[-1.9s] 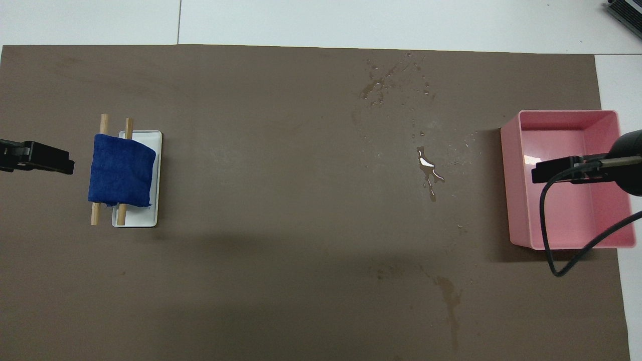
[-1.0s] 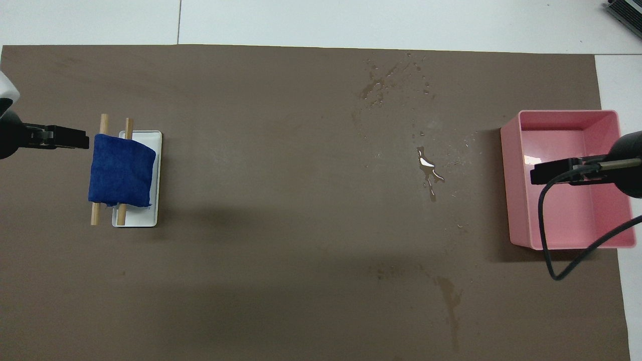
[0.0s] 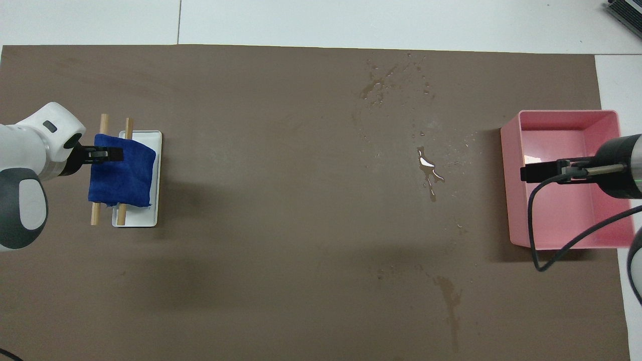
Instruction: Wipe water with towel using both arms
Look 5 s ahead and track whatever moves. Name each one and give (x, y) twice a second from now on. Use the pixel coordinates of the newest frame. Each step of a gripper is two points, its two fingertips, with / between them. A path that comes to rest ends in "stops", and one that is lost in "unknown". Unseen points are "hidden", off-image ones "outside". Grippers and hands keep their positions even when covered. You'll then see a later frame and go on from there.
blue towel: (121, 171) (121, 171) (121, 171) (121, 171) (123, 168) (119, 165) (157, 146) (274, 151) (326, 135) (343, 137) (352, 150)
robot's left gripper: (118, 153)/(83, 155) (113, 154)/(92, 156) (108, 154)/(91, 155) (110, 152)/(84, 154) (100, 149)/(92, 150) (95, 149)/(92, 149) (128, 125)/(126, 127) (255, 123)/(255, 127) (311, 110)/(312, 114) (338, 124)/(339, 128) (350, 143)/(351, 147)
robot's right gripper: (576, 172)/(524, 175) (533, 184)/(490, 163) (479, 187)/(452, 145) (450, 188)/(428, 141) (450, 188)/(428, 141) (450, 188)/(428, 141) (446, 191)/(424, 145) (400, 191)/(389, 139) (375, 182)/(373, 128) (349, 176)/(348, 126) (349, 160)/(347, 136)

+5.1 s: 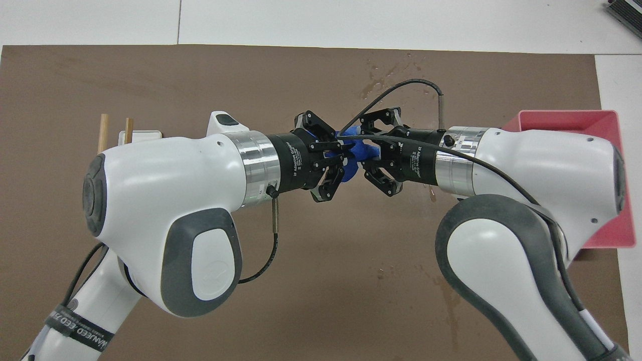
blue towel: (353, 153) (353, 152) (349, 188) (413, 216) (433, 210) (427, 189) (426, 156) (423, 136) (441, 123) (523, 140) (589, 156)
robot's left gripper: (351, 145)/(352, 149) (350, 145)/(351, 150) (317, 107)/(316, 154) (225, 95)/(197, 132) (140, 141)/(91, 145) (103, 182)/(47, 181) (86, 179)/(30, 179) stops
robot's right gripper: (348, 155)/(347, 140) (348, 152)/(347, 143) (349, 185)/(345, 178) (424, 217)/(417, 215) (445, 207)/(438, 207) (436, 182)/(430, 182) (434, 147)/(428, 148) (431, 125)/(425, 126) (447, 118)/(440, 118) (531, 129)/(522, 131) (632, 154)/(622, 157)

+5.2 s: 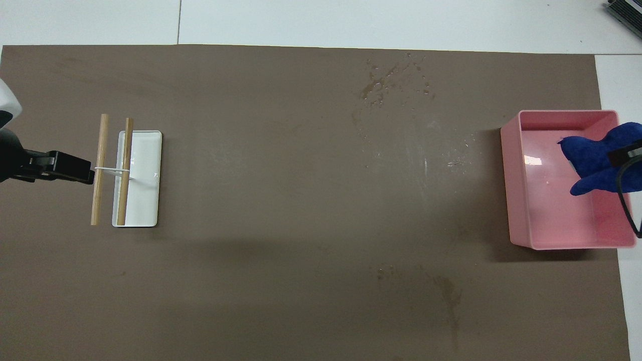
blue towel: (605, 160) (586, 163) (546, 182) stops
robot's right gripper: (627, 153)/(618, 156) (607, 157)/(598, 160) outside/(600, 164) outside/(605, 169) (641, 162)/(583, 175) (628, 164)/(570, 177) (608, 168)/(552, 180) (608, 154)/(551, 166) (608, 147)/(551, 158) stops

